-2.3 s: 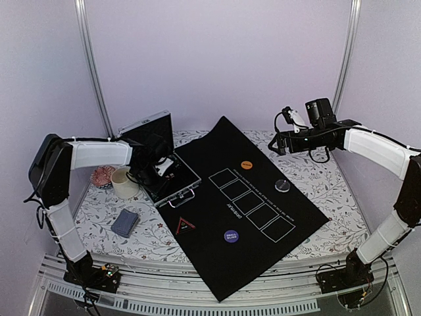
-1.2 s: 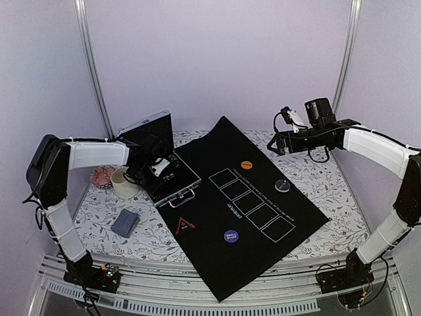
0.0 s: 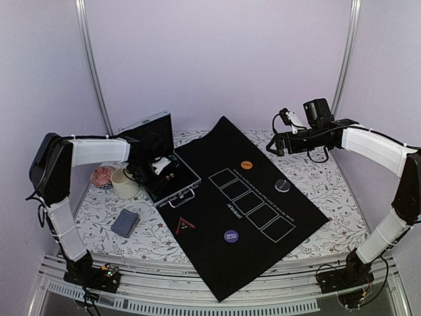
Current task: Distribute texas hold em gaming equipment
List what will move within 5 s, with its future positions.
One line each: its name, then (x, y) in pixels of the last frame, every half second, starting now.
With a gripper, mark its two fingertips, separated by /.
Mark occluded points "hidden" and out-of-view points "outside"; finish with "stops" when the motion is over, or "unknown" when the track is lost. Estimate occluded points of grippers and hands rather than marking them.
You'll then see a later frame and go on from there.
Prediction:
green and red poker chips: hidden hidden hidden hidden hidden hidden (152, 192) (148, 190) (145, 188) hidden hidden
left gripper: (152, 196)/(160, 192) (152, 196)/(160, 192) (152, 196)/(160, 192) (153, 197)/(160, 193) (152, 197)/(160, 193) (151, 196)/(158, 192) (149, 195)/(157, 192) (145, 192)/(153, 189) (153, 189)/(161, 186) (174, 197)/(181, 192) (185, 209)/(191, 204)
right gripper: (266, 149)/(279, 156) (265, 150)/(278, 157) (264, 150)/(278, 157) (264, 151)/(278, 157) (264, 151)/(278, 158) (265, 152)/(278, 158) (265, 152)/(279, 159) (265, 153)/(279, 159) (265, 151)/(279, 157) (261, 161)/(275, 169) (252, 183)/(267, 189)

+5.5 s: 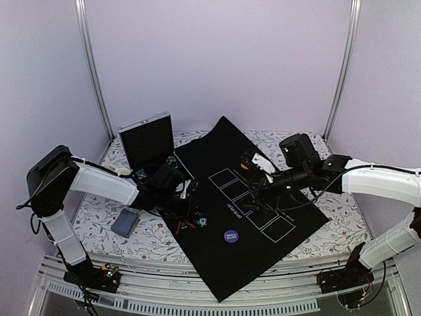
green and red poker chips: (201, 221) (211, 215) (214, 213) hidden hidden hidden (216, 218) (216, 218) (216, 217) (217, 216) (222, 214)
left gripper: (197, 223)/(202, 216) (210, 218)/(212, 210) (212, 217)/(214, 209) (212, 217)/(215, 209) (213, 219)/(216, 211) (214, 220)/(217, 212) (212, 220)/(214, 210) (203, 211)/(205, 201) (189, 202)/(190, 192) (175, 192)/(173, 182) (161, 176)/(162, 167)
right gripper: (243, 205)/(259, 212) (223, 209)/(235, 222) (214, 208)/(225, 222) (212, 209)/(221, 222) (211, 211)/(220, 223) (211, 213)/(220, 224) (211, 214)/(220, 223) (212, 214)/(221, 223) (212, 214)/(221, 222) (211, 213)/(222, 221) (211, 207)/(225, 215)

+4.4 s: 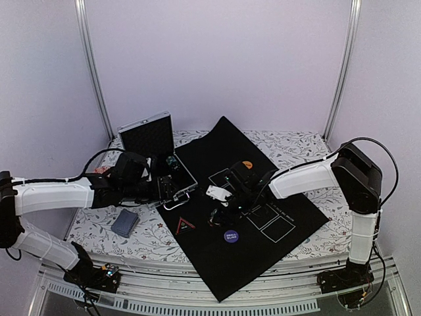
red and black chip stack: hidden (146, 184) (146, 184) hidden hidden hidden hidden hidden hidden hidden (161, 169)
left gripper: (176, 195)/(175, 185) (163, 175)/(163, 165) (143, 184)/(151, 181) (142, 188)/(151, 185) (142, 189)/(151, 185) (144, 189)/(152, 186) (146, 190)/(154, 186) (148, 190)/(156, 186) (149, 190)/(157, 186) (149, 187)/(157, 184) (158, 172)/(164, 168)
right gripper: (212, 214)/(222, 222) (209, 209)/(222, 216) (223, 193)/(240, 205) (224, 195)/(241, 207) (224, 196)/(241, 208) (224, 198)/(240, 210) (224, 201)/(239, 212) (224, 202)/(238, 213) (224, 202)/(238, 214) (223, 199)/(238, 210) (225, 189)/(241, 201)

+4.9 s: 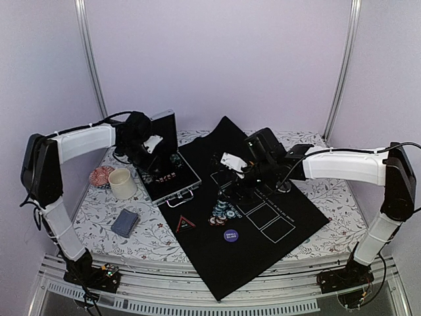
red and black chip stack: (155, 171) (203, 159) (234, 162) (244, 165) hidden hidden hidden hidden hidden hidden (265, 168)
left gripper: (151, 174)/(159, 170) (202, 163)/(205, 155) (233, 166)/(236, 158) (244, 168)/(246, 161) (244, 168)/(246, 160) (244, 168)/(246, 160) (247, 172)/(249, 164) (253, 181)/(255, 173) (248, 178)/(250, 170) (238, 175)/(241, 168) (228, 177)/(232, 171)
right gripper: (224, 192)/(240, 203) (234, 169)/(249, 182) (243, 165)/(256, 175) (241, 169)/(253, 178) (241, 169)/(253, 178) (240, 169)/(252, 178) (245, 173)/(256, 181) (258, 180)/(267, 187) (266, 178)/(274, 184) (263, 172)/(272, 177) (261, 166)/(270, 170)

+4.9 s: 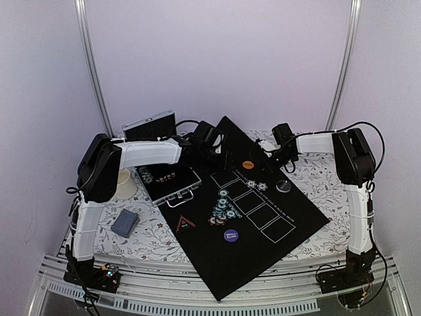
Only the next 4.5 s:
green poker chip: (223, 193) (223, 193) (217, 197) (207, 203) (202, 206) stops
left gripper: (230, 172)/(234, 166) (222, 188)/(229, 185) (215, 198)/(221, 196) (204, 204)/(211, 203) (195, 204)/(202, 203) (186, 197)/(192, 193) (179, 193)/(185, 187) (179, 194)/(185, 189) (177, 189)/(183, 184) (174, 187)/(180, 182)
right gripper: (261, 167)/(270, 171) (260, 164)/(269, 168) (253, 163)/(263, 168) (248, 176)/(258, 181) (246, 189)/(255, 195) (241, 191)/(250, 197) (237, 196)/(246, 201) (228, 207)/(236, 212) (246, 182)/(254, 185) (253, 182)/(260, 184)

